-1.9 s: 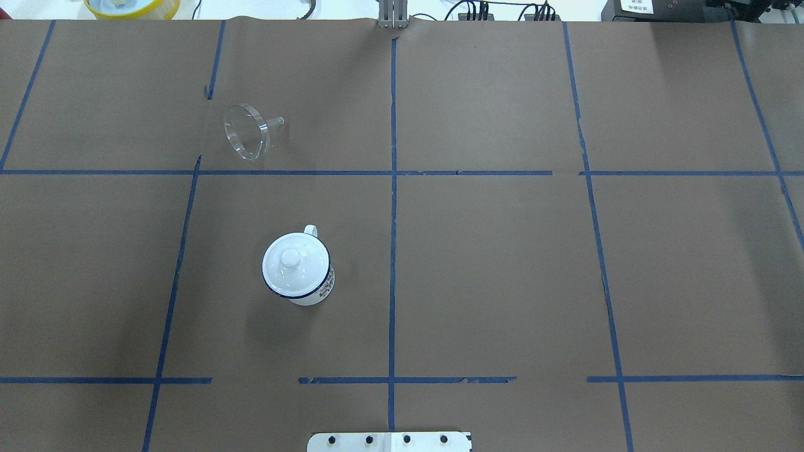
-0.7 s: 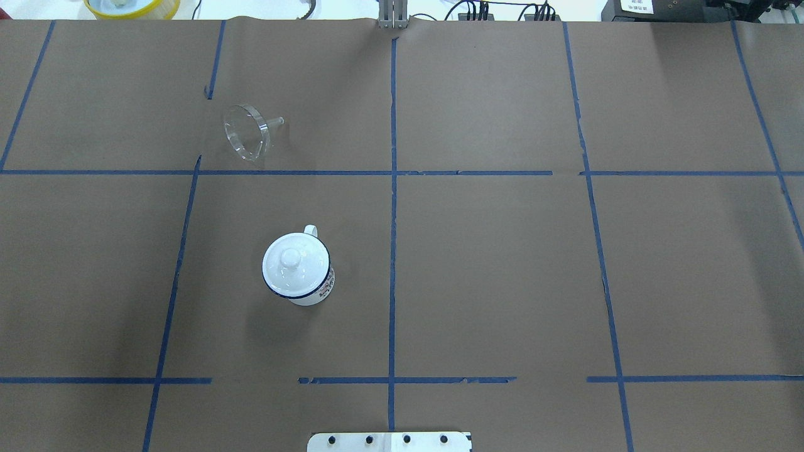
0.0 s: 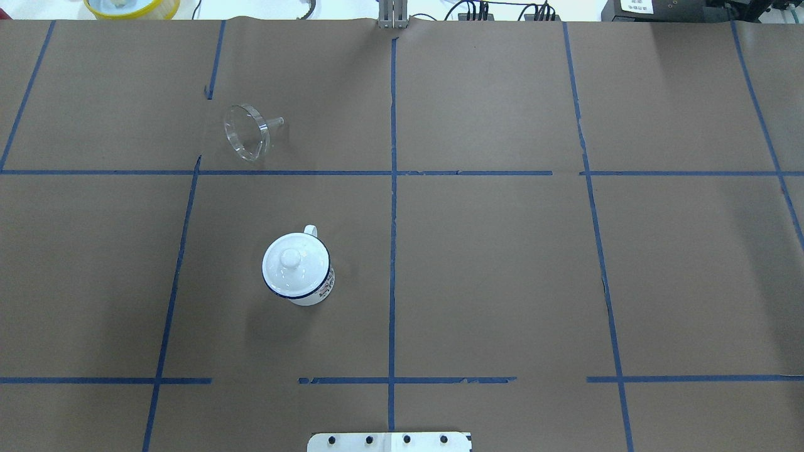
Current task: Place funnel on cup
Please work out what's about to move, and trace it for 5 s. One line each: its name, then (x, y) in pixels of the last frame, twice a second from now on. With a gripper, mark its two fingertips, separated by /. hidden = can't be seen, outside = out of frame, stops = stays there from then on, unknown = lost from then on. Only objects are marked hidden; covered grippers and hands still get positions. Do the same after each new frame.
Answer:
white cup lid with knob: (297, 264) (297, 264) (297, 264) (297, 264) (297, 264) (297, 264) (297, 264) (291, 251) (254, 264) (226, 287) (219, 298)
robot's left gripper: outside (2, 168)/(55, 143) (153, 213)/(206, 181) (233, 246)/(282, 213) (257, 263)/(302, 234) (269, 266)/(308, 241) (275, 265)/(309, 244) (281, 254)/(299, 243) (237, 239)/(257, 226) (207, 288)/(226, 277) (205, 298)/(222, 288)

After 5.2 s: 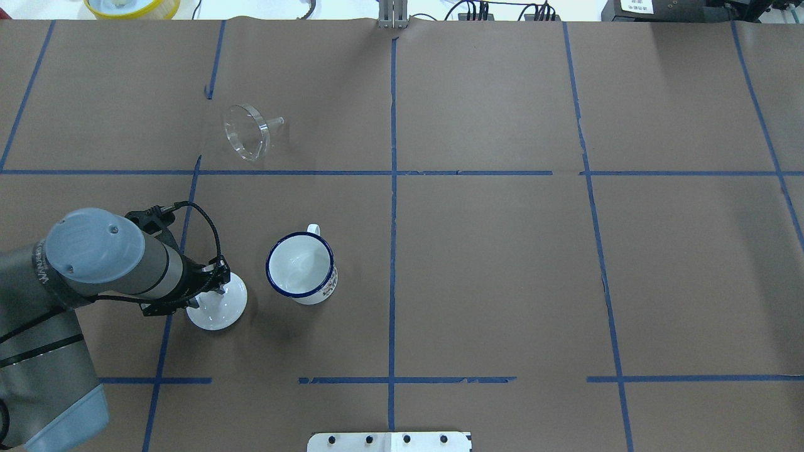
clear glass funnel: (251, 132) (251, 132) (251, 132) (251, 132) (251, 132) (251, 132) (251, 132) (251, 132) (252, 131) (256, 129) (263, 98)
robot's left gripper: (199, 301)/(220, 290) (177, 287)/(220, 262) (166, 218)/(202, 182) (194, 153)/(207, 106) (219, 126)/(225, 80) (228, 125)/(234, 81) (238, 123)/(243, 83) (242, 121)/(246, 86) (247, 118)/(250, 88) (252, 108)/(253, 98) (260, 70)/(260, 69)

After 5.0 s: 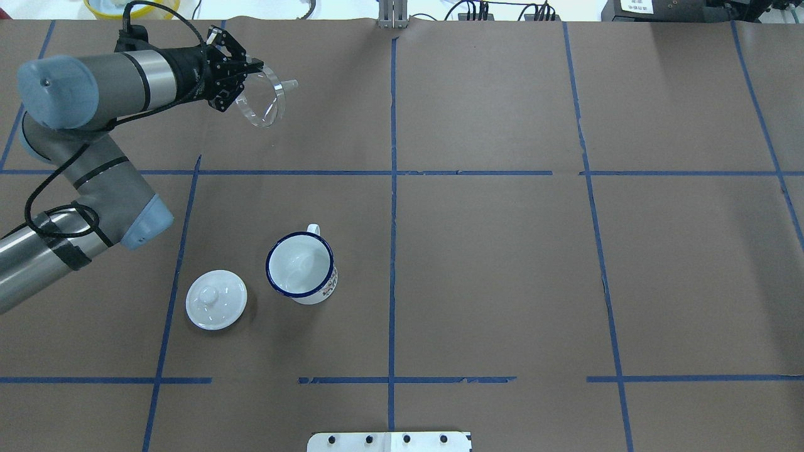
clear glass funnel: (264, 95) (267, 109) (277, 171) (285, 241) (287, 253) (291, 256) (295, 260) stops
robot's left gripper: (261, 68)/(261, 66) (273, 63)/(274, 61) (289, 132)/(290, 130) (308, 216)/(310, 214) (306, 227)/(307, 226) (312, 244)/(313, 243) (315, 241)/(316, 239) (316, 237)/(318, 236) (318, 237)/(323, 232) (296, 245)/(331, 219) (166, 197)/(222, 179)

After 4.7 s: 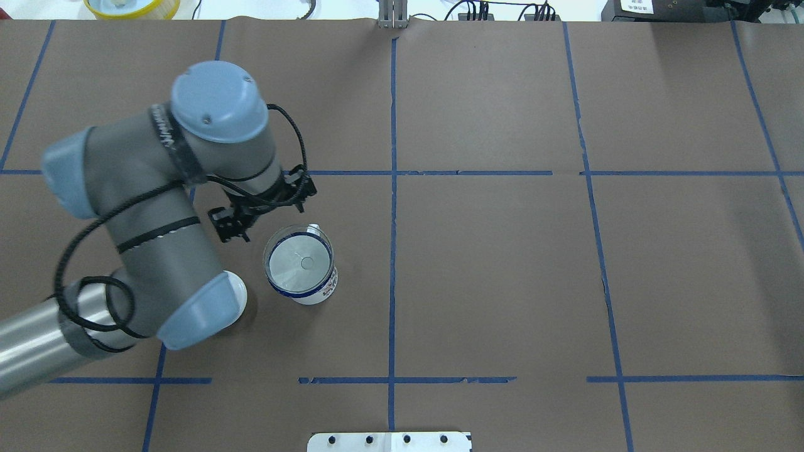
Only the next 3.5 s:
robot's left gripper: (249, 234)/(298, 208) (74, 162)/(134, 149) outside outside outside outside outside outside

